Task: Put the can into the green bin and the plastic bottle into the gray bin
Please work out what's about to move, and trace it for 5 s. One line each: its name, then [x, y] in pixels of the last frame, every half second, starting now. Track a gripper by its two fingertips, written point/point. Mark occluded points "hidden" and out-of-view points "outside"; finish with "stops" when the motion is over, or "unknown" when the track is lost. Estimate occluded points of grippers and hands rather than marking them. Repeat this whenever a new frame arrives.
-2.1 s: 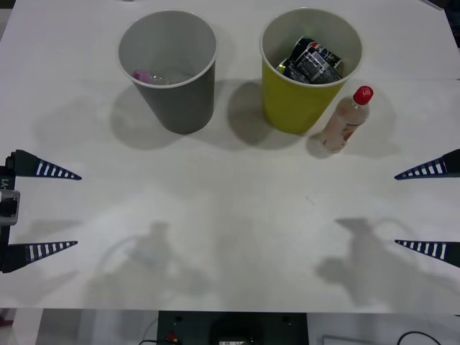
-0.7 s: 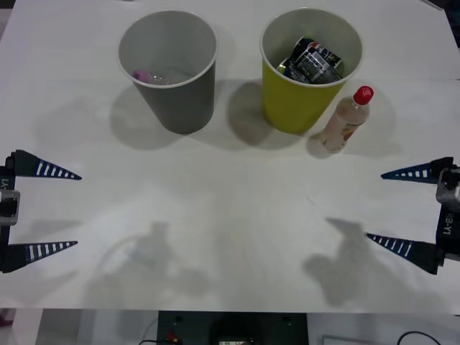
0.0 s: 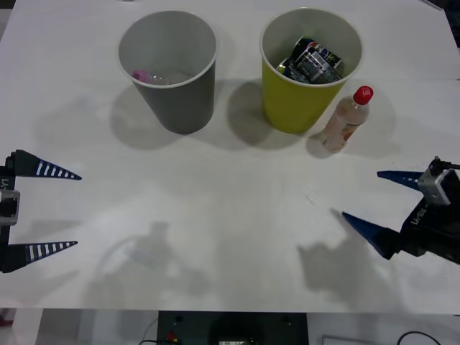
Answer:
robot's right gripper: [346, 211]/[379, 175] [333, 198]/[375, 173] [335, 187]/[378, 170] [338, 169]/[381, 155] [343, 156]/[386, 145] [339, 144]/[382, 135] [328, 135]/[370, 126] [322, 128]/[364, 119] [320, 123]/[361, 115] [329, 121]/[348, 116] [334, 123]/[344, 120]

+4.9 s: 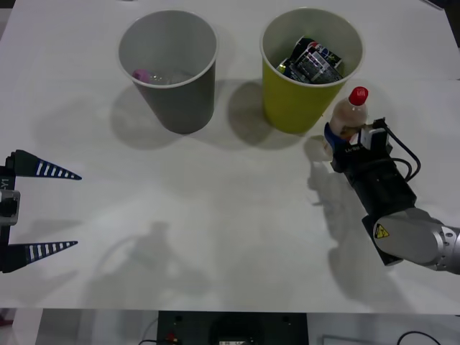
red-capped plastic bottle: [345, 124] [354, 137] [354, 149] [360, 152] [370, 149] [373, 127] [361, 83] [311, 46] [261, 10] [210, 0] [172, 4]
robot's right gripper: [333, 122]/[343, 119] [341, 134]/[351, 130] [341, 152]/[350, 145] [345, 164]/[353, 155] [353, 162]/[360, 154] [358, 143]/[366, 137] [345, 99]/[353, 91] [308, 48]/[315, 38] [251, 5]/outside outside outside

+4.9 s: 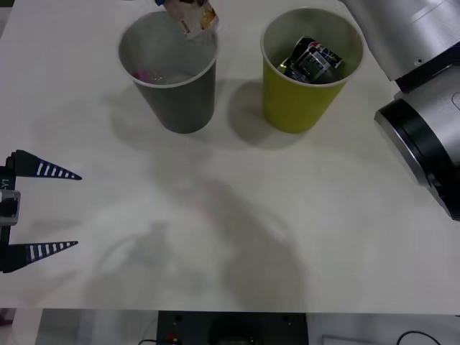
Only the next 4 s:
red-capped plastic bottle: [173, 0] [169, 29] [195, 59] [188, 82] [182, 93] stops
robot's right gripper: outside [139, 3]/outside [152, 8]/outside [211, 12]/outside [274, 44]/[301, 0] [319, 105]/[335, 51] [359, 157]/[367, 99] [379, 203]/[384, 144] [392, 215]/[397, 157]

